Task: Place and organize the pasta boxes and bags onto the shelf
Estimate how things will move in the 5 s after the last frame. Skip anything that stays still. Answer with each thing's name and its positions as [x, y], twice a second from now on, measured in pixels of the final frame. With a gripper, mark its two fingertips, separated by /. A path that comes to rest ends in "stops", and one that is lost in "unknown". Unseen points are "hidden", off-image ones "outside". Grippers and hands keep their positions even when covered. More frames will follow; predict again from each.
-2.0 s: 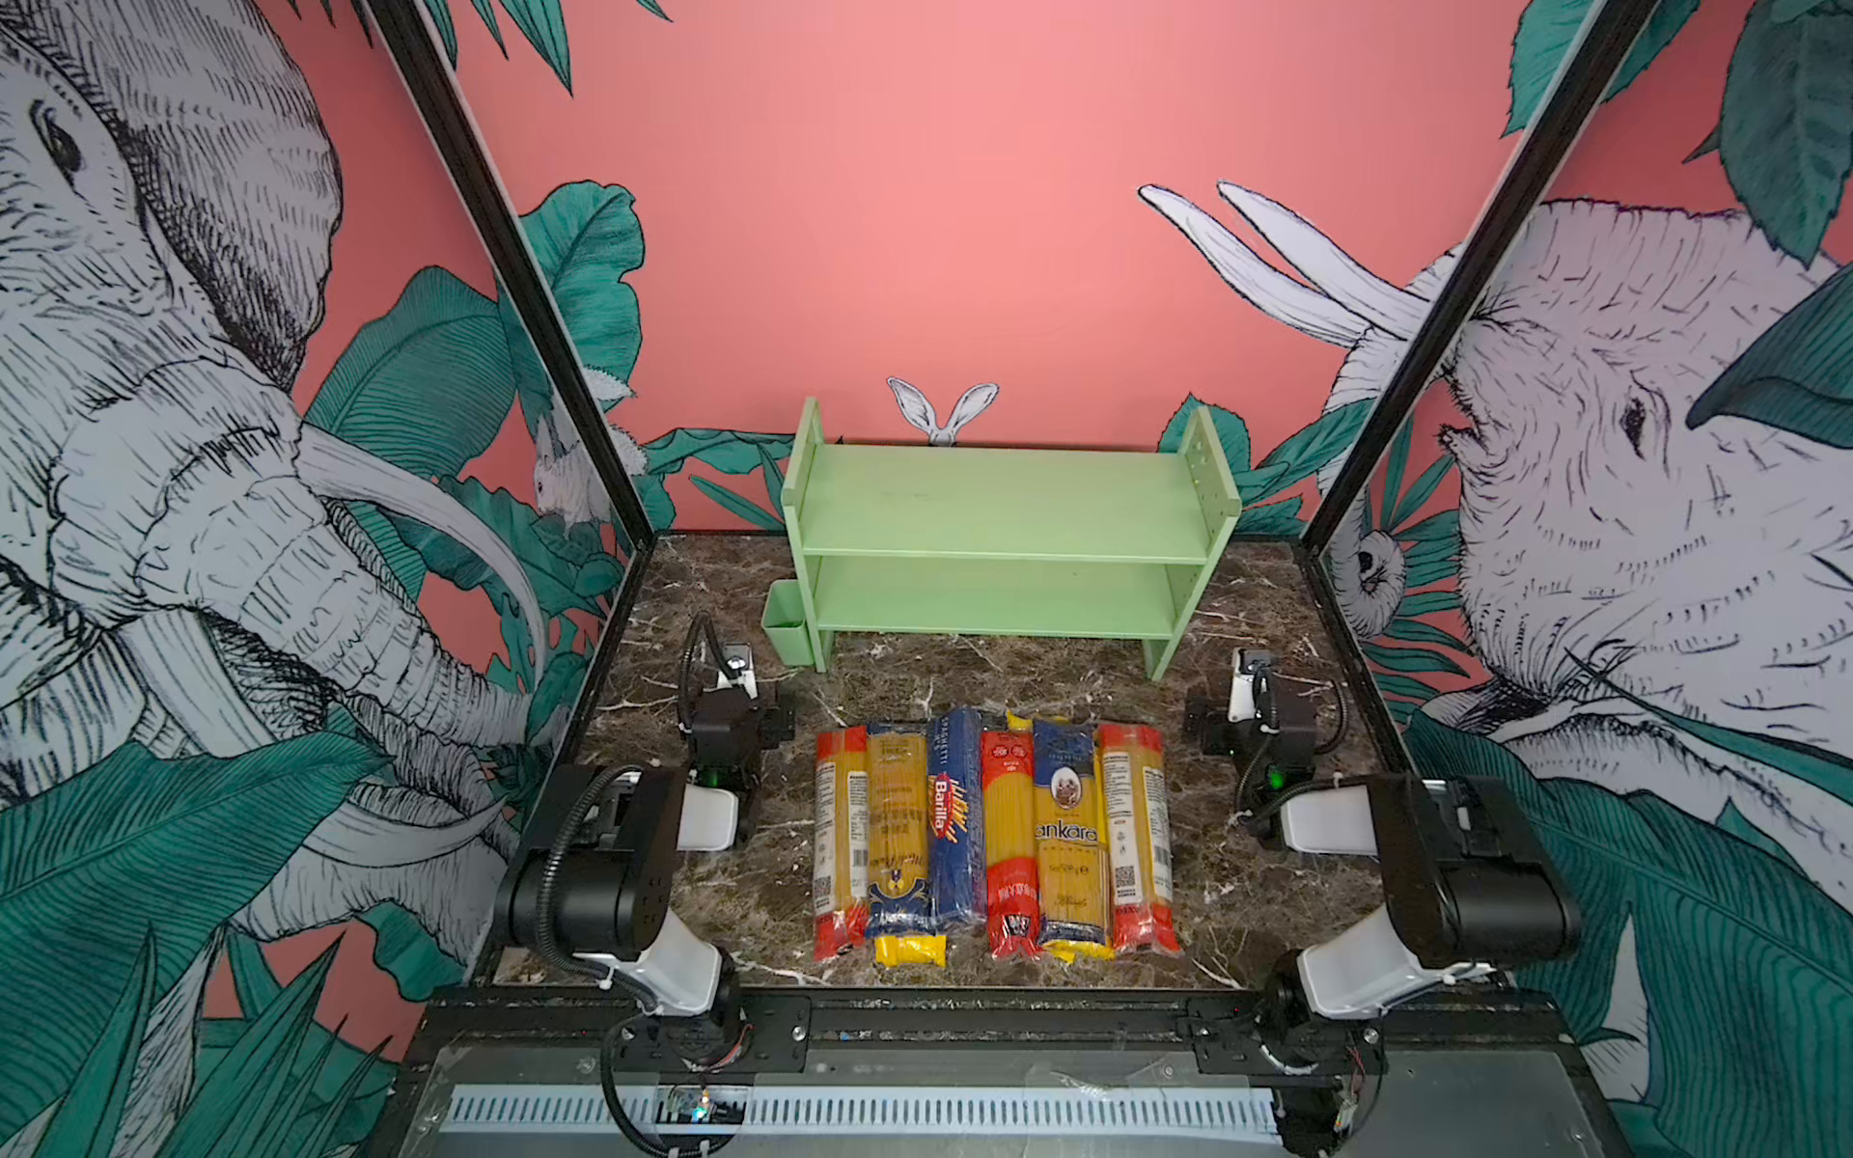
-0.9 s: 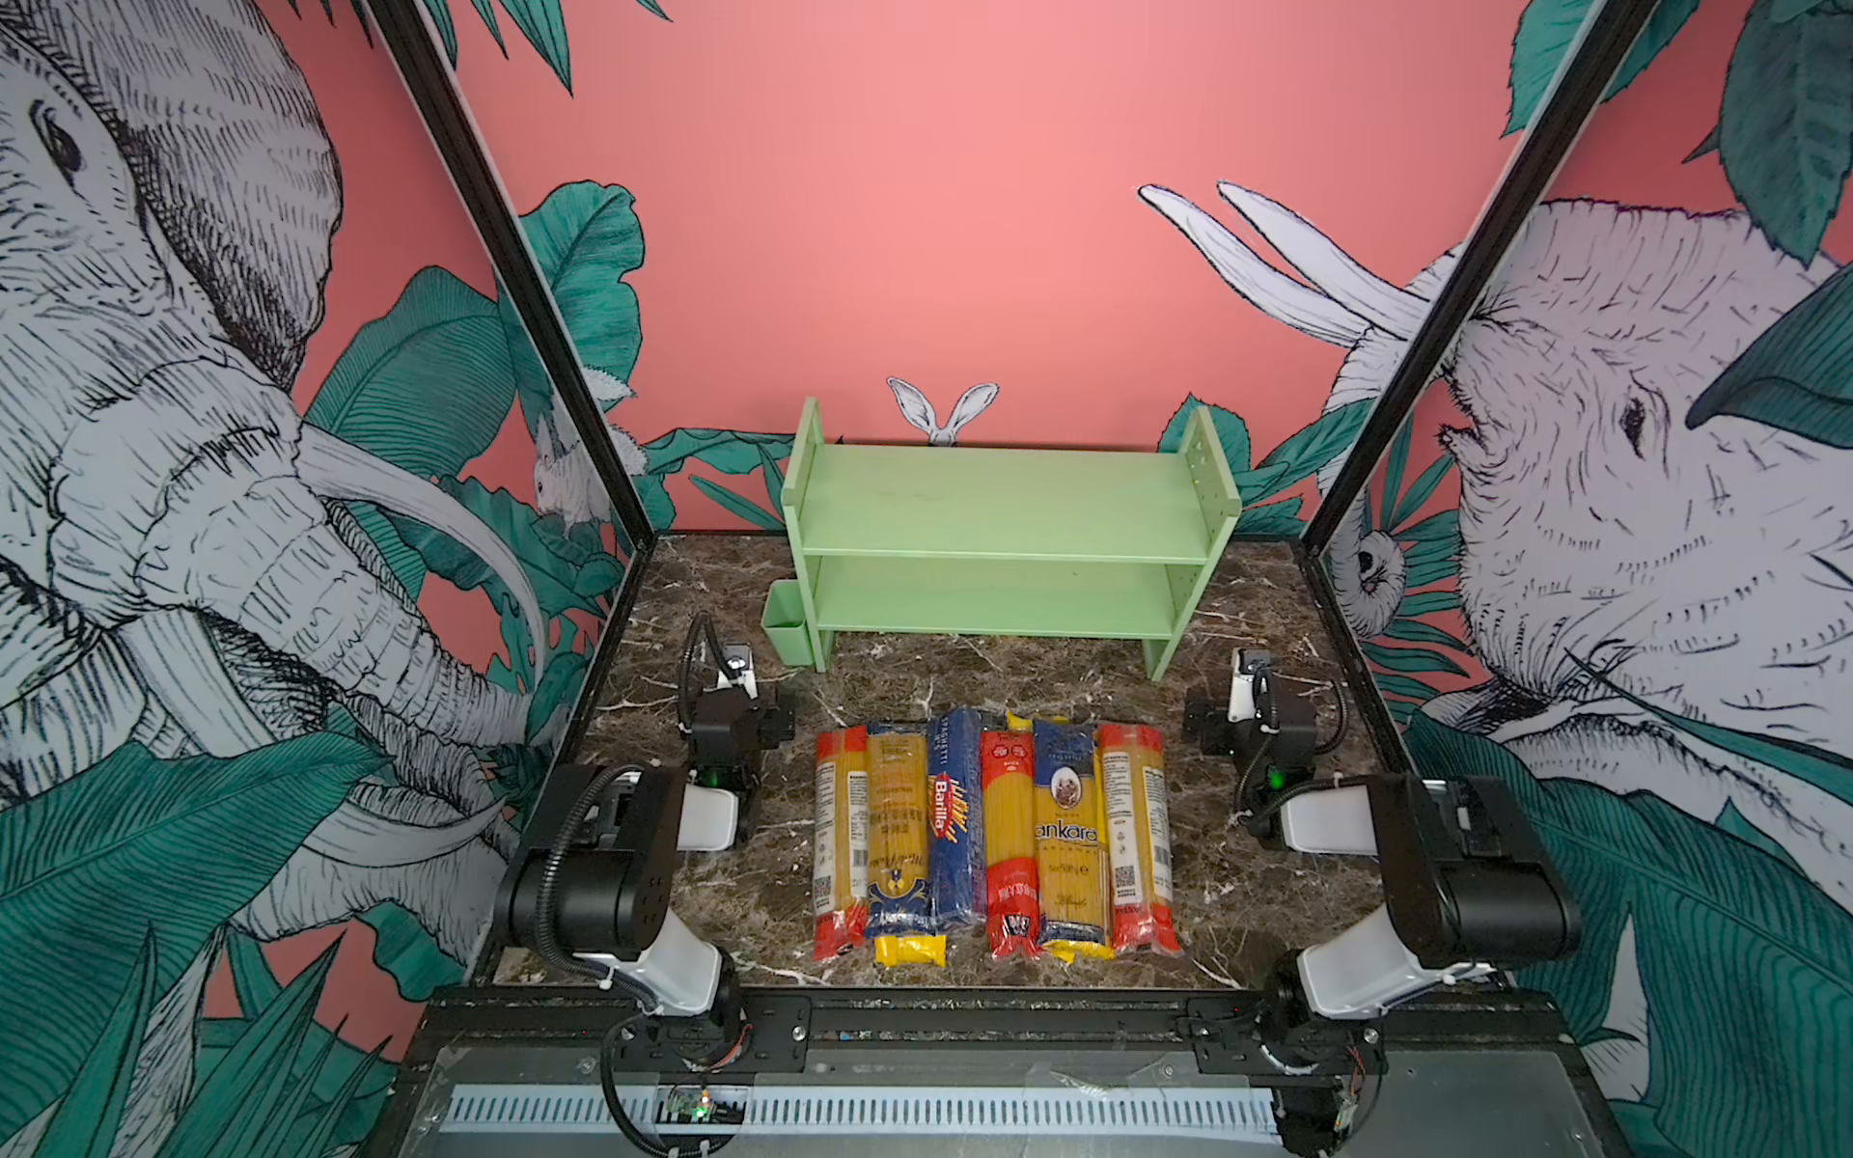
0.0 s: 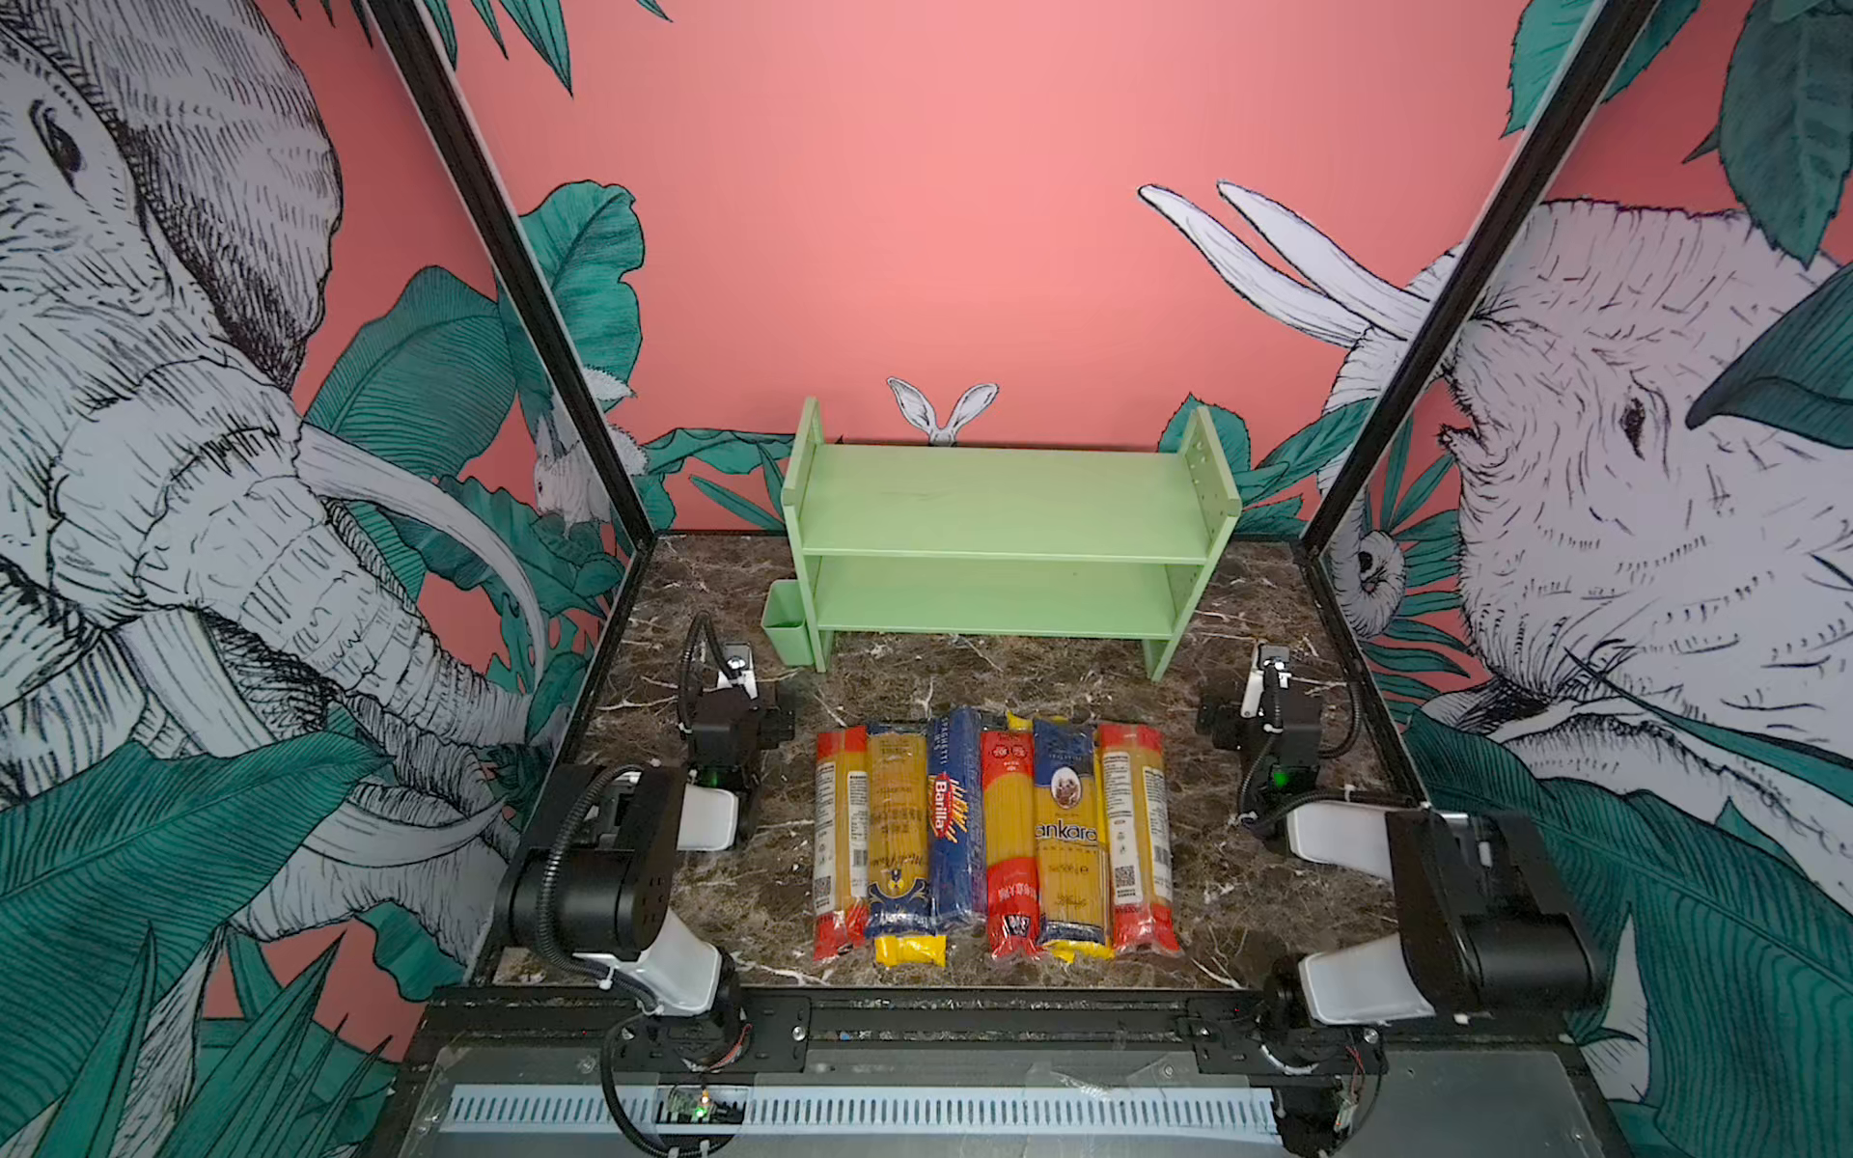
blue and gold Ankara spaghetti bag: [1068, 834] [1068, 834] [1068, 834] [1068, 834] [1068, 834] [1069, 833] [1070, 832] [1071, 823] [1079, 790] [1113, 683] [1135, 534]
robot's left gripper: [704, 688]/[773, 685] [714, 656]/[787, 657] [772, 692]/[849, 698] [820, 758]/[890, 778] [874, 785]/[937, 820] [877, 789]/[940, 825] [876, 789]/[939, 824] [873, 788]/[938, 823] [876, 776]/[941, 812] [883, 757]/[950, 795] [909, 722]/[975, 765]
robot's right gripper: [1210, 683]/[1280, 691] [1249, 647]/[1326, 673] [1141, 726]/[1213, 733] [1051, 846]/[1120, 833] [1043, 887]/[1112, 875] [1038, 888]/[1104, 880] [1059, 885]/[1088, 883] [1068, 884]/[1094, 880] [1075, 853]/[1100, 848] [1118, 767]/[1144, 761] [1127, 591]/[1155, 587]

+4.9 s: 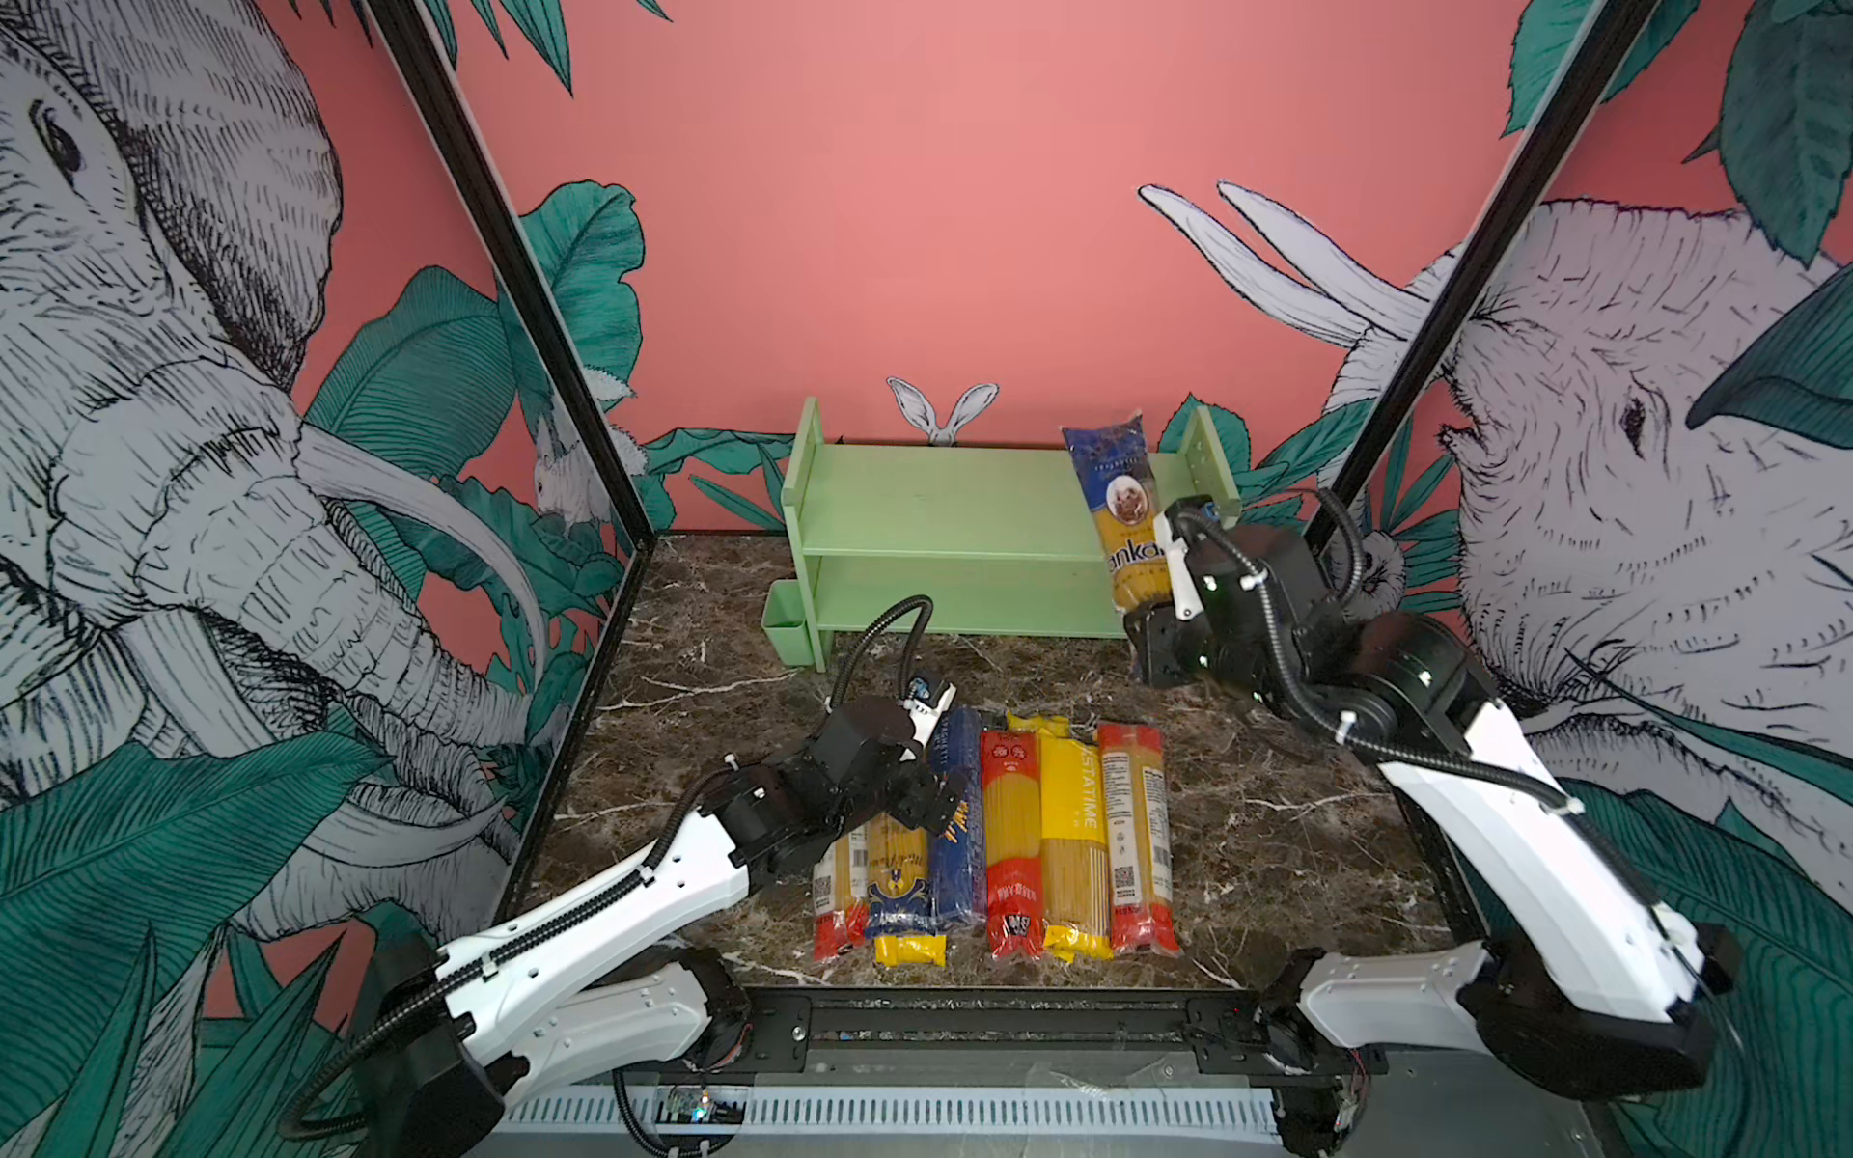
blue and gold Ankara spaghetti bag: [1132, 541] [1148, 507] [1159, 488] stops
robot's left gripper: [903, 730]/[969, 772] [940, 657]/[1009, 705] [950, 656]/[1017, 706] [947, 659]/[1013, 710] [943, 661]/[1010, 712] [940, 661]/[1008, 711] [939, 660]/[1006, 710] [927, 666]/[996, 716] [904, 687]/[975, 733] [864, 744]/[933, 786] [845, 777]/[915, 811]
robot's right gripper: [1127, 621]/[1156, 617] [1130, 537]/[1155, 535] [1155, 538]/[1180, 536] [1150, 535]/[1184, 534] [1157, 520]/[1186, 520] [1159, 510]/[1180, 510] [1135, 502]/[1187, 504] [1130, 495]/[1202, 498] [1136, 528]/[1211, 531] [1065, 679]/[1132, 670] [999, 792]/[1060, 774]

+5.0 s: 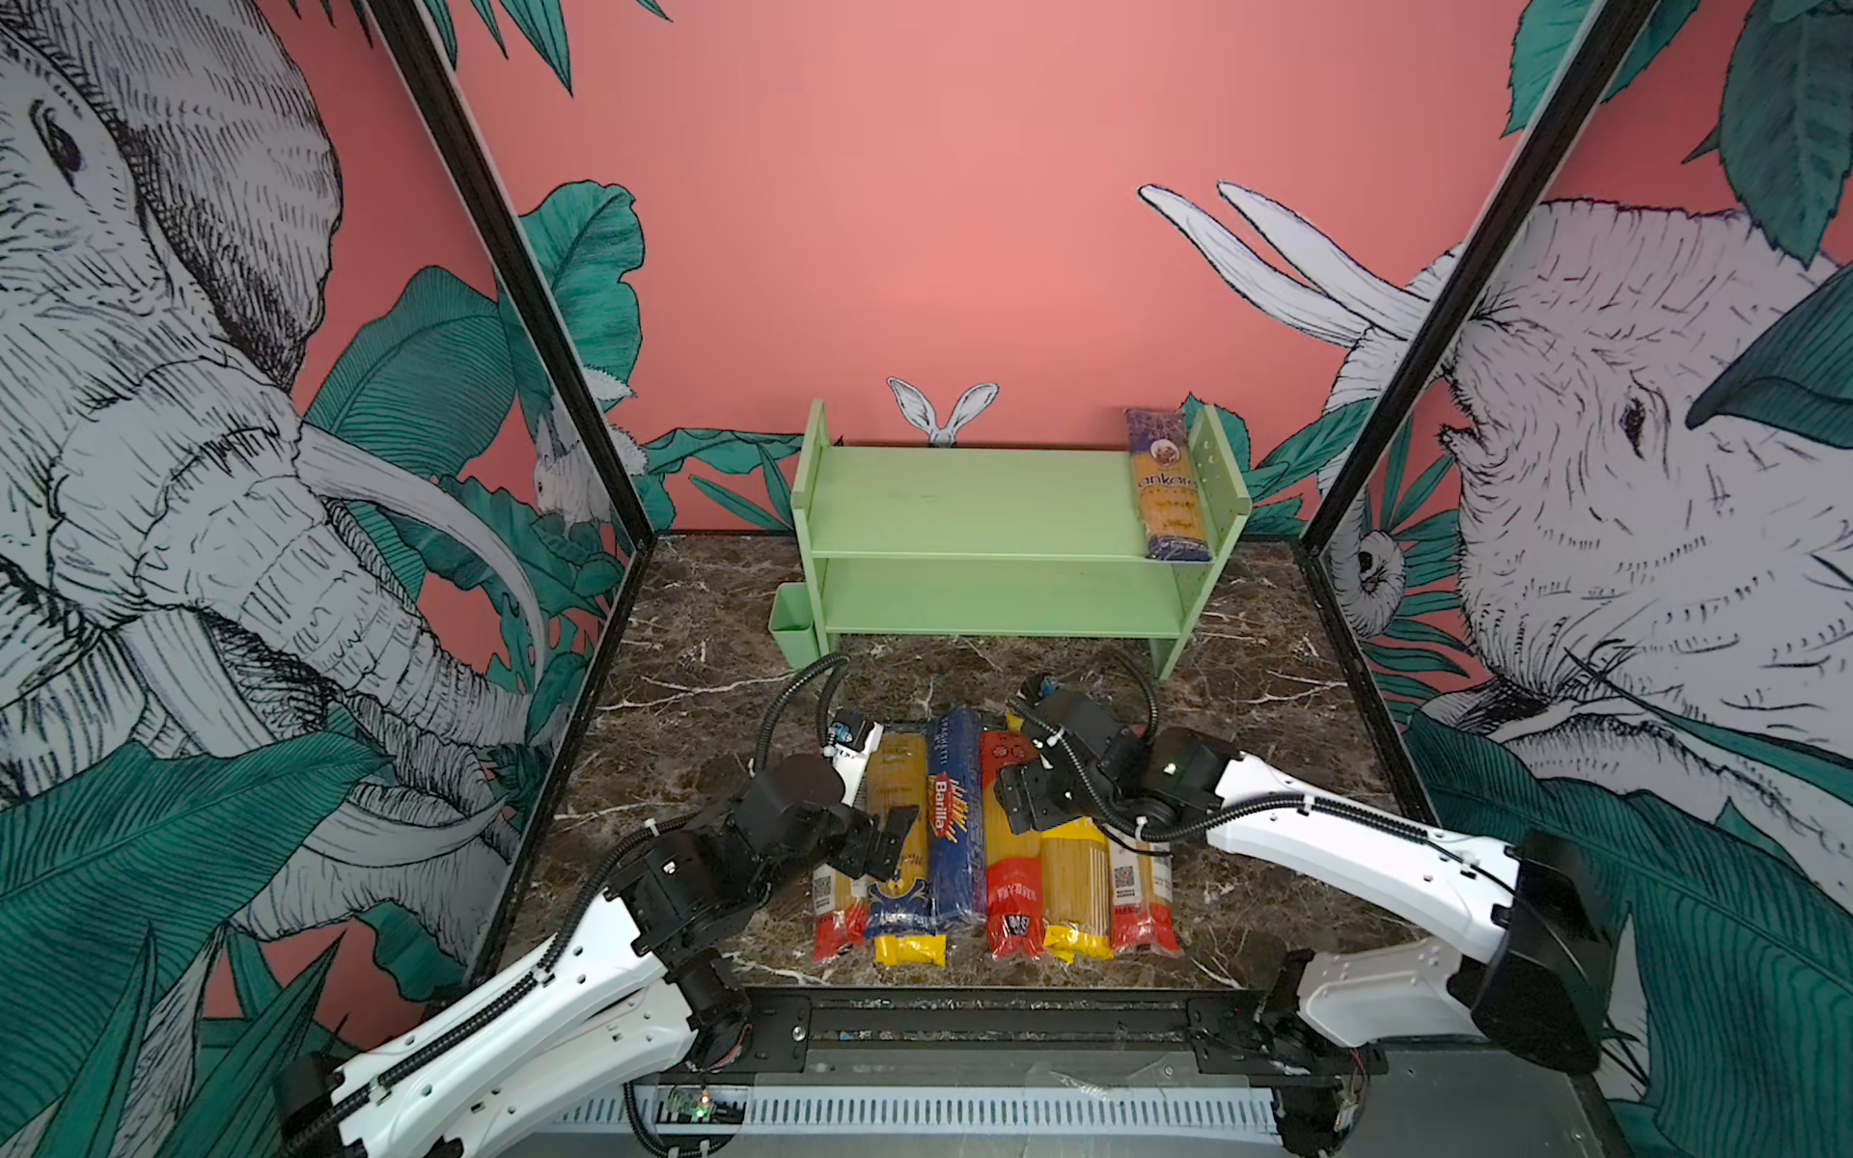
red spaghetti bag with white label: [1138, 837] [1138, 837] [1138, 837] [1138, 837] [1140, 837] [1138, 834] [1124, 827] [1116, 804] [1106, 733] [1096, 613] [1094, 478]
robot's left gripper: [845, 777]/[915, 811] [865, 783]/[933, 815] [916, 781]/[979, 813] [942, 784]/[1003, 818] [942, 782]/[1003, 817] [932, 781]/[995, 815] [909, 774]/[973, 811] [898, 771]/[964, 811] [884, 765]/[951, 806] [874, 748]/[943, 790] [881, 725]/[952, 769]
robot's right gripper: [999, 792]/[1060, 774] [1057, 817]/[1127, 803] [1119, 859]/[1192, 856] [1102, 873]/[1171, 875] [1119, 875]/[1152, 877] [1127, 872]/[1147, 873] [1119, 868]/[1135, 868] [1111, 847]/[1127, 846] [1106, 791]/[1122, 788] [1099, 670]/[1116, 665] [1096, 528]/[1113, 524]

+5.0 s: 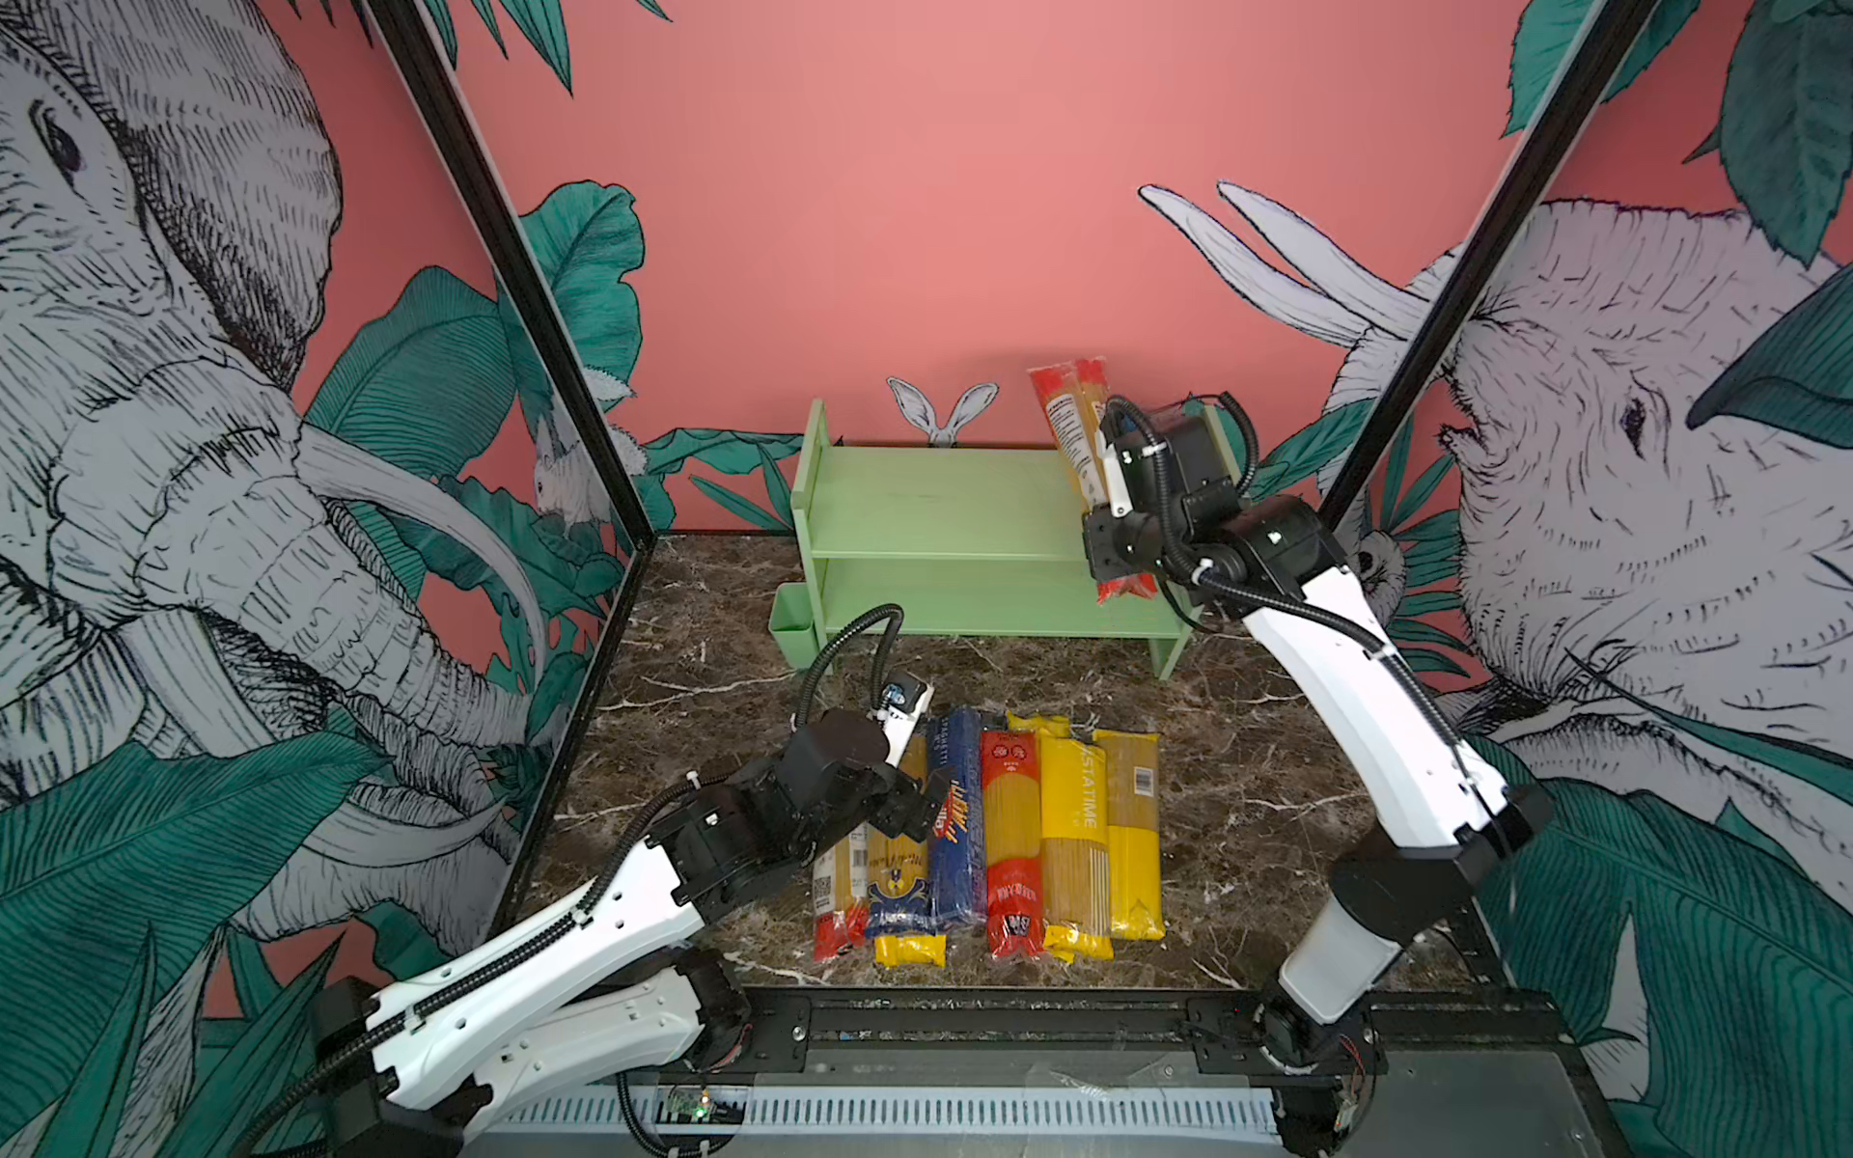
robot's left gripper: [881, 725]/[952, 769] [882, 715]/[953, 760] [882, 715]/[953, 760] [863, 714]/[937, 756] [841, 746]/[915, 782] [839, 790]/[910, 820] [857, 801]/[925, 828] [880, 801]/[946, 830] stops
robot's right gripper: [1096, 528]/[1113, 524] [1107, 495]/[1123, 494] [1104, 478]/[1136, 476] [1090, 469]/[1134, 469] [1097, 545]/[1149, 542] [1086, 746]/[1138, 737] [1102, 836]/[1161, 833] [1072, 870]/[1132, 865] [1045, 896]/[1105, 890] [1035, 898]/[1095, 891] [1047, 891]/[1075, 890]

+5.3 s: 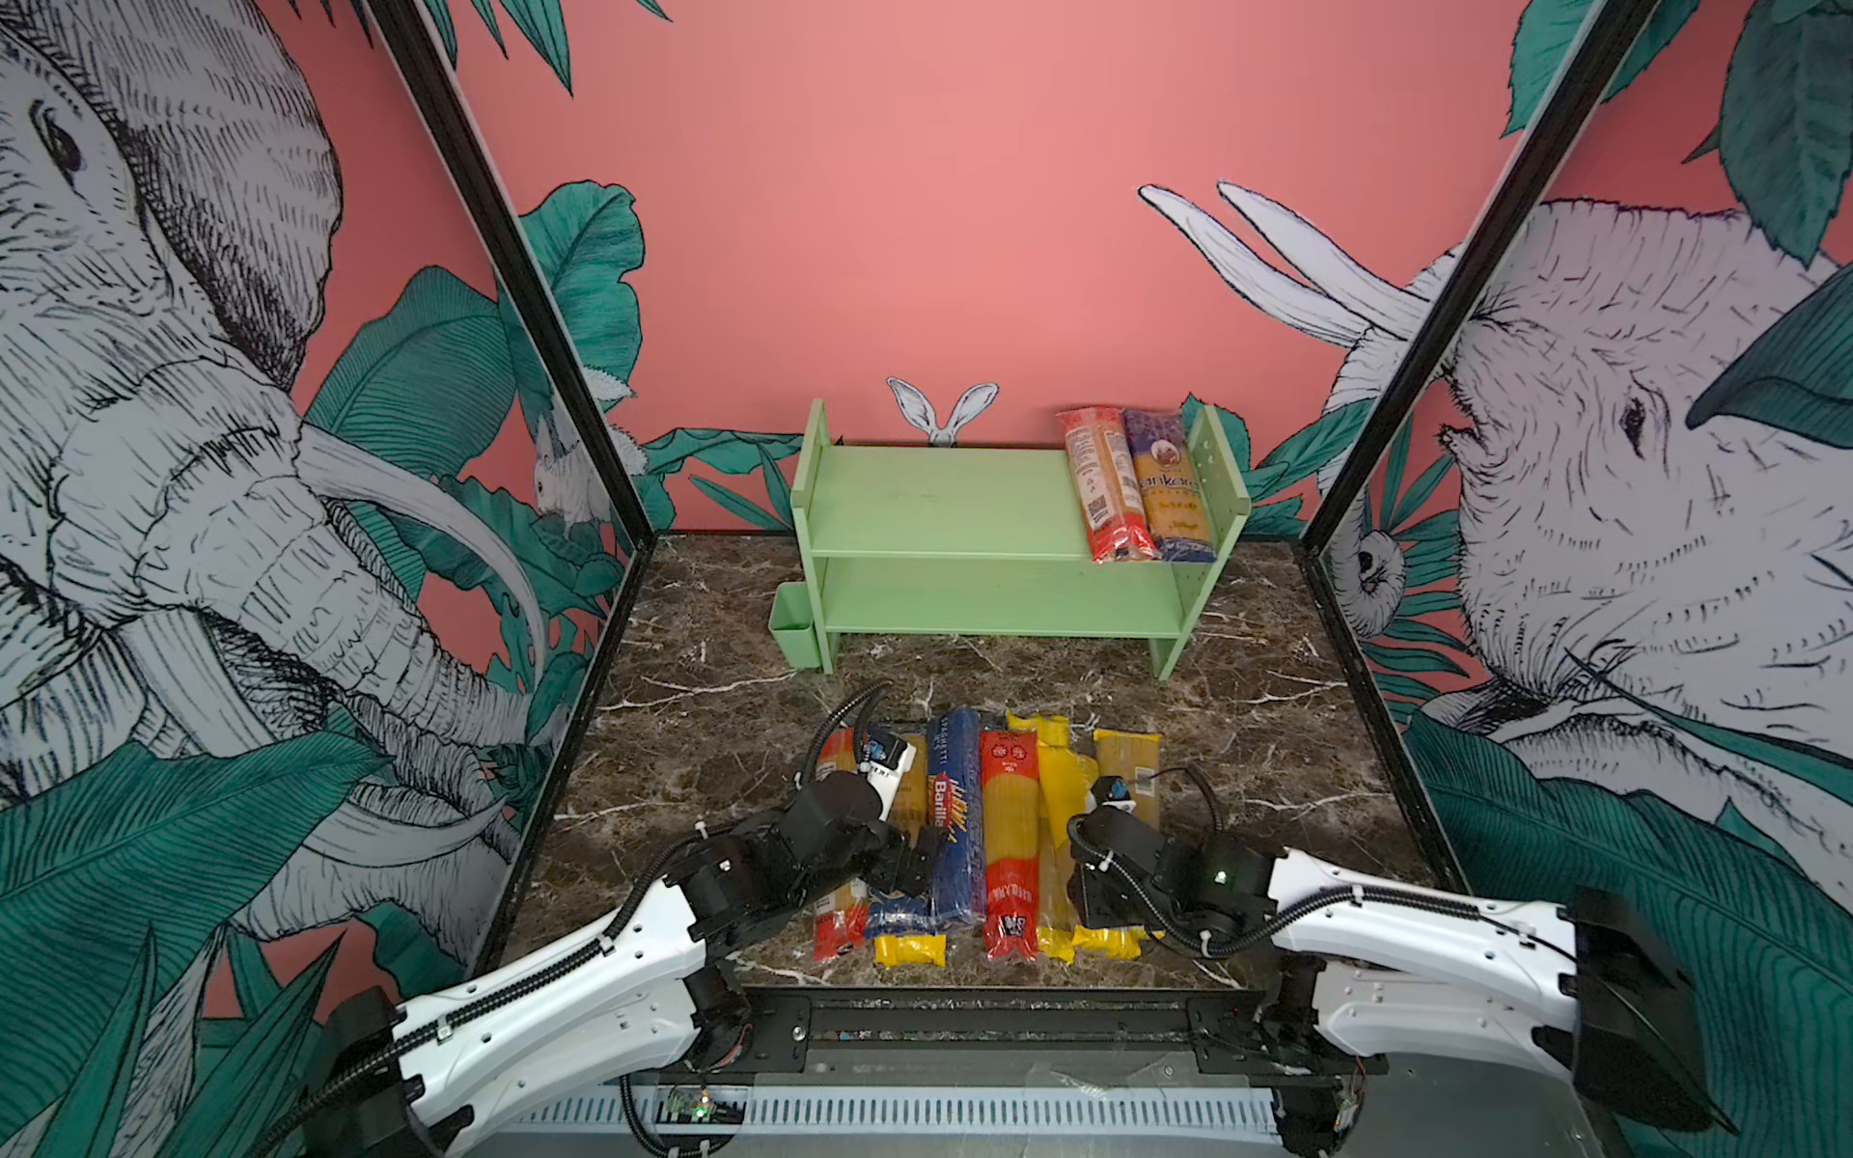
yellow spaghetti bag: [1089, 848] [1090, 850] [1083, 848] [1083, 842] [1085, 820] [1070, 741] [1043, 576] [1012, 469] [1043, 459] [1051, 471] [1051, 481]
robot's left gripper: [881, 801]/[946, 834] [890, 796]/[956, 828] [902, 784]/[968, 816] [902, 776]/[969, 808] [897, 773]/[964, 806] [889, 767]/[957, 800] [880, 763]/[949, 799] [871, 761]/[940, 798] [871, 760]/[940, 799] stops
robot's right gripper: [1072, 889]/[1098, 888] [1090, 890]/[1111, 889] [1072, 885]/[1089, 886] [1074, 881]/[1089, 884] [1079, 859]/[1092, 861] [1081, 808]/[1094, 806] [1060, 619]/[1076, 616] [998, 504]/[1017, 500] [1036, 496]/[1055, 493] [1044, 493]/[1063, 491] [1033, 487]/[1068, 485]

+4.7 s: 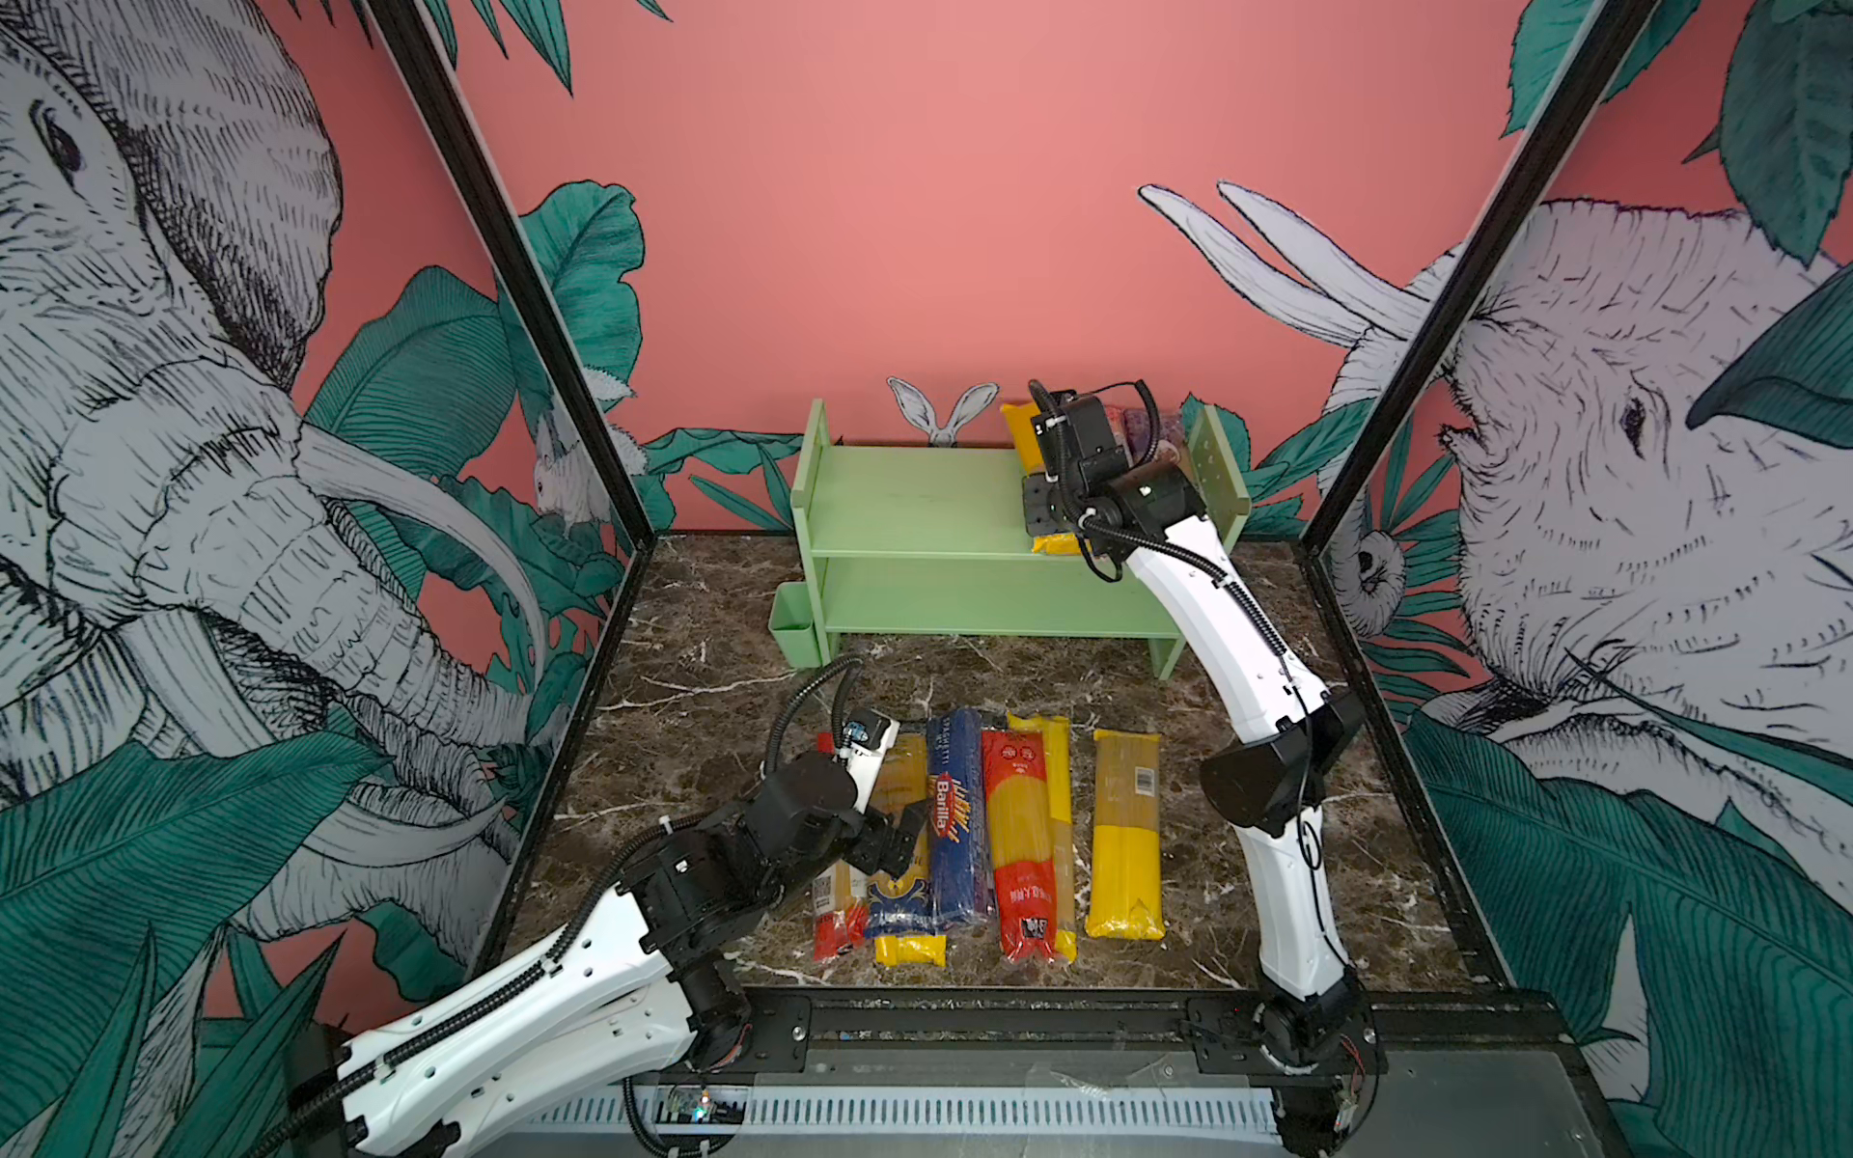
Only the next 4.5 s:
robot's left gripper: [860, 766]/[930, 803] [853, 765]/[923, 801] [840, 772]/[912, 804] [855, 786]/[926, 812] [878, 808]/[947, 823] [906, 820]/[972, 836] [937, 825]/[1000, 841] [941, 829]/[983, 838] [936, 836]/[955, 841] [932, 830]/[943, 834]
robot's right gripper: [1039, 496]/[1067, 494] [1027, 480]/[1078, 478] [1048, 491]/[1134, 479] [1134, 699]/[1218, 685] [1135, 758]/[1215, 743] stops

